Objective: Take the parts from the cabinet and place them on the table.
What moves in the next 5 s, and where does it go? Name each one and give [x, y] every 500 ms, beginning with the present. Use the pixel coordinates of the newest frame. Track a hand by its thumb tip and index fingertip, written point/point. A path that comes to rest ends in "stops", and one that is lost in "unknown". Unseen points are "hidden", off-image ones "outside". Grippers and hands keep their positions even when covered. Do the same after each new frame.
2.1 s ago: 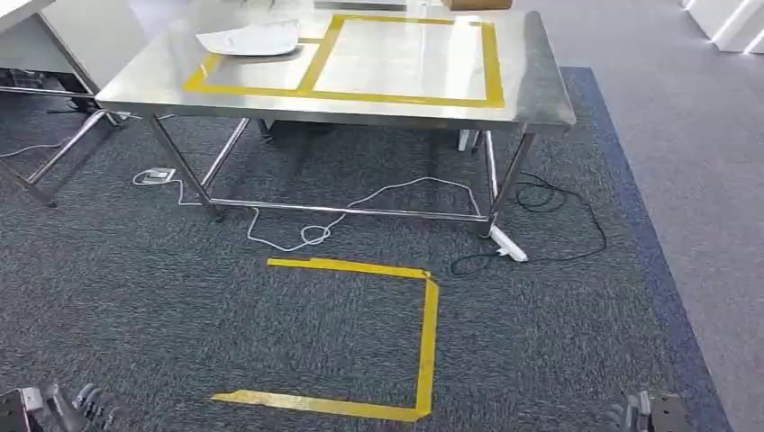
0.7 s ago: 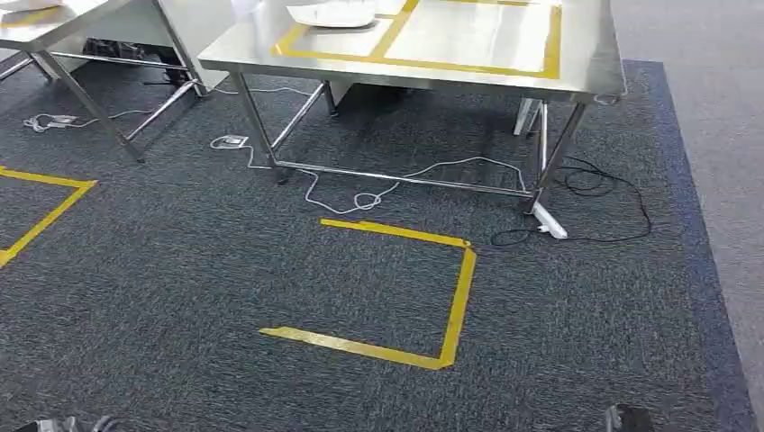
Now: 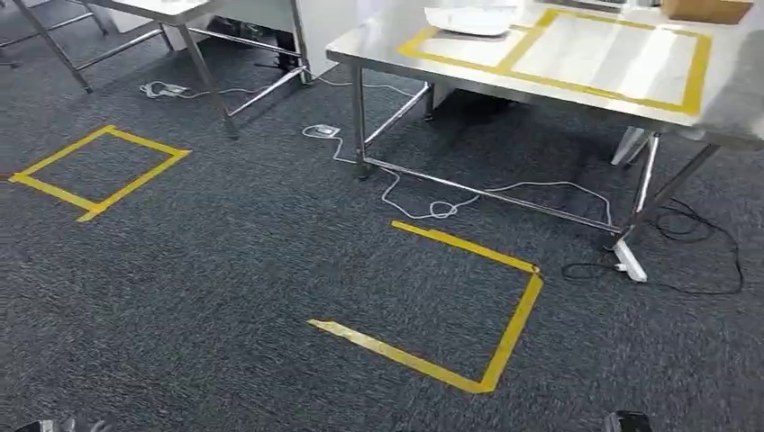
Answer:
right robot hand: [611, 416]/[604, 428] [621, 413]/[614, 424] [623, 412]/[613, 422] [625, 410]/[613, 419] [629, 409]/[617, 418] [629, 410]/[618, 417] [627, 409]/[616, 415] [626, 407]/[616, 414] stops

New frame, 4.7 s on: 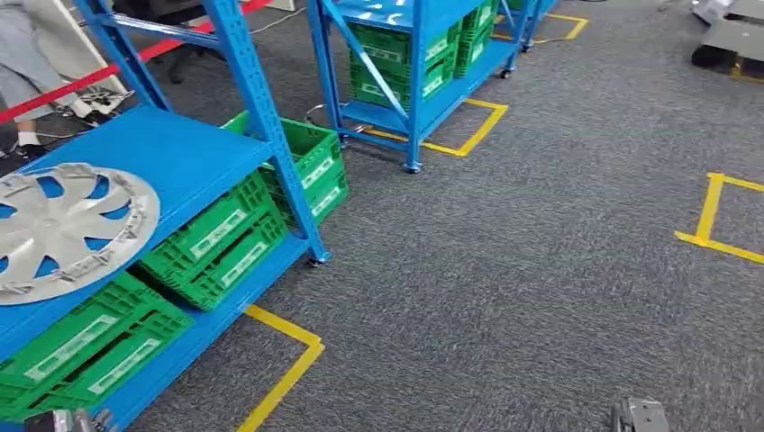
left robot hand: [80, 411]/[107, 412] [72, 412]/[95, 413] [79, 413]/[105, 418] [71, 410]/[94, 424] outside outside outside outside outside outside outside
right robot hand: [622, 403]/[614, 412] [621, 406]/[611, 415] [621, 400]/[611, 411] [616, 395]/[610, 410] [609, 390]/[606, 408] [602, 385]/[600, 405] [598, 384]/[596, 406] [595, 387]/[594, 407] stops

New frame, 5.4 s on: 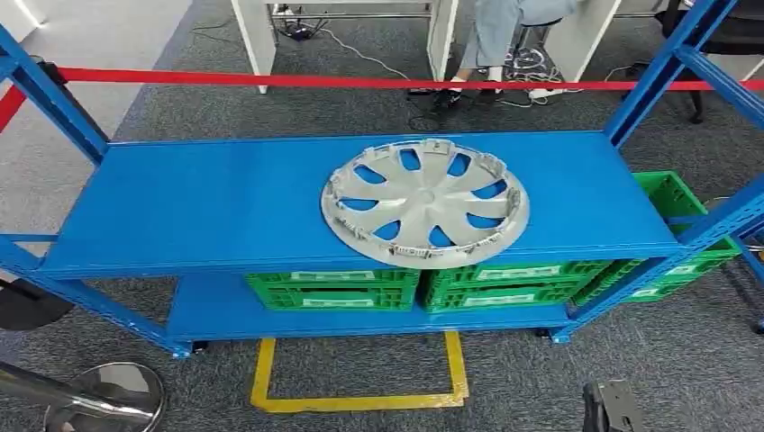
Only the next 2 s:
right robot hand: [590, 387]/[589, 407] [589, 384]/[587, 406] [587, 386]/[586, 407] [584, 388]/[584, 409] [574, 401]/[580, 420]

